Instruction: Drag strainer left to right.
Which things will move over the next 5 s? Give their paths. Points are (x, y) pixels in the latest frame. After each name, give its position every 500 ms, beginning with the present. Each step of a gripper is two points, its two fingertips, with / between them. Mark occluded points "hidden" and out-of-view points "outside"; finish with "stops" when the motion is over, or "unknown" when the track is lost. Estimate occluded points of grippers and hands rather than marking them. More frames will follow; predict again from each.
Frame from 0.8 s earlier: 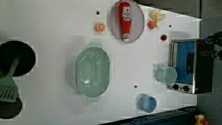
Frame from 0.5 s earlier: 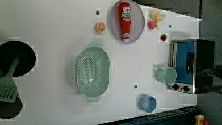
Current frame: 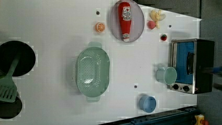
green oval strainer: (92, 72) (92, 72) (92, 72) (92, 72) (92, 72) (93, 72) (100, 70) (114, 68) (130, 66) (139, 66) (145, 67)
black robot gripper: (201, 70)/(212, 93) (124, 79)/(138, 94) (100, 71)/(108, 90) (89, 70)/(95, 87) (86, 70)/(91, 87) (95, 66)/(97, 82) (102, 64)/(104, 80) (116, 61)/(117, 76) (130, 59)/(131, 74) (138, 61)/(140, 75) (144, 61)/(145, 75)

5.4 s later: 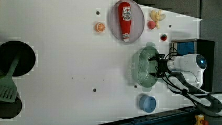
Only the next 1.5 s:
black robot gripper: (148, 60)/(149, 74) (150, 58)/(152, 73) (170, 60)/(176, 78) outside

